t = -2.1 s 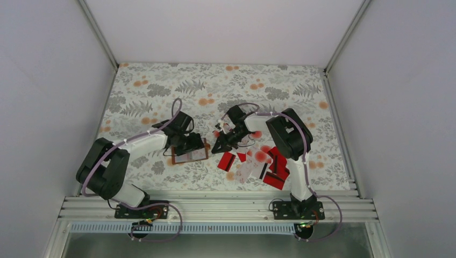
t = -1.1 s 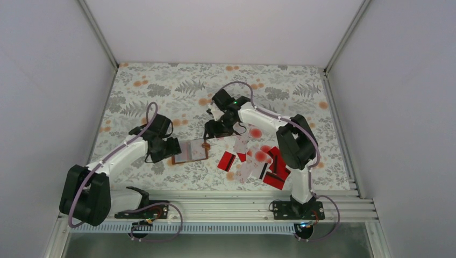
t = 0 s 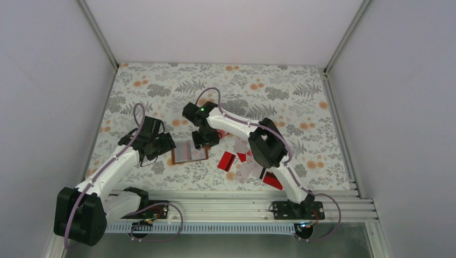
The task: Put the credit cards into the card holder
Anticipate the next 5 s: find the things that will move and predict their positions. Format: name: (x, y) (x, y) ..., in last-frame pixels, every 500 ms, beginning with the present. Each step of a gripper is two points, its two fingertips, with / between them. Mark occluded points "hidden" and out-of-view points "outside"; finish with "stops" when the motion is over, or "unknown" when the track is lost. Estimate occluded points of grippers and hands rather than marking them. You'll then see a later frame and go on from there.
robot's left gripper: (158, 150)/(173, 143) (160, 151)/(175, 143) (160, 154)/(174, 147) (166, 153)/(179, 147) (172, 150)/(183, 145) (173, 147)/(185, 143) (176, 143)/(187, 138) (180, 137)/(191, 133) (191, 138)/(200, 134) (192, 136)/(201, 133) (172, 136)/(180, 133)
robot's right gripper: (199, 149)/(210, 146) (206, 146)/(215, 143) (214, 147)/(217, 146) (217, 145)/(218, 145) (215, 143)/(216, 143) (214, 144)/(215, 143) (214, 144)/(214, 144) (213, 144)/(213, 144) stops

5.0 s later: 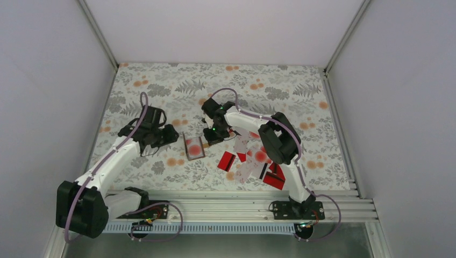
robot's left gripper: (170, 138)/(178, 135) (180, 152)/(184, 150) (190, 153)/(195, 152) (192, 152)/(197, 151) (187, 151)/(197, 151) (173, 151)/(185, 148) (177, 150)/(192, 147) (184, 149)/(190, 148) (188, 148)/(192, 147) stops
robot's right gripper: (210, 144)/(211, 144) (209, 145)/(210, 144) (210, 145)/(211, 144) (208, 142)/(209, 141) (201, 142)/(203, 142) (200, 144)/(201, 143) (203, 145)/(203, 145) (206, 145)/(206, 145) (203, 145)/(205, 145) (194, 141)/(198, 141) (204, 136)/(207, 136)

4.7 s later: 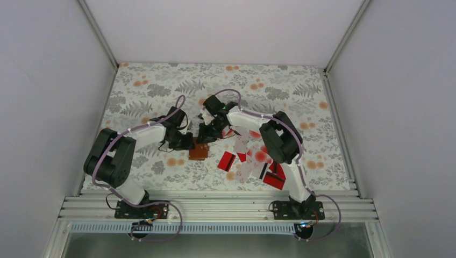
robot's right gripper: (198, 142)/(200, 142) (208, 138)/(210, 139) (205, 144)/(207, 144) (204, 145)/(206, 146) (204, 149)/(206, 149) (202, 148)/(203, 149) (202, 148)/(203, 149) (202, 148)/(203, 149) (202, 149)/(203, 149) (202, 149)/(203, 149) (195, 132)/(203, 133)

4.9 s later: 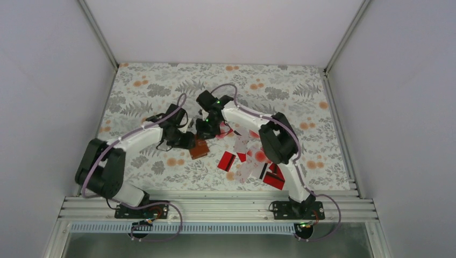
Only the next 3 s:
robot's left gripper: (186, 144)/(195, 145) (169, 108)/(190, 111) (140, 90)/(167, 92) (134, 107)/(159, 108) (131, 115)/(154, 114) (136, 110)/(158, 111) (137, 108)/(159, 109)
robot's right gripper: (197, 138)/(202, 138) (214, 85)/(237, 85) (245, 78)/(272, 76) (272, 100)/(297, 99) (278, 116)/(300, 116) (277, 111)/(298, 109) (279, 111)/(300, 108)

